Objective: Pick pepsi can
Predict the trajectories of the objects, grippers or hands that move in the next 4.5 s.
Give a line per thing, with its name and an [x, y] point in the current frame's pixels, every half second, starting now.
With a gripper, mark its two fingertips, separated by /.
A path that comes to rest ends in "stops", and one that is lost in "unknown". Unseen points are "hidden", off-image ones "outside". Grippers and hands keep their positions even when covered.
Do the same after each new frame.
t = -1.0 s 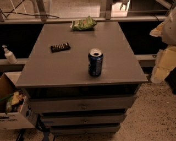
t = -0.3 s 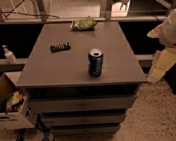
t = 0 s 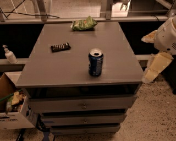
blue pepsi can: [96, 63] [96, 63] [96, 63] [96, 63] [96, 63] [96, 63] [95, 63] [93, 63] [92, 60] [92, 51]
robot gripper: [142, 39]/[145, 82] [130, 45]/[132, 82] [117, 50]/[121, 84] [115, 50]/[120, 84] [108, 50]/[113, 85] [100, 51]/[105, 86] [96, 54]/[97, 81] [93, 57]/[90, 75] [91, 56]/[88, 70] [92, 48]/[88, 61]

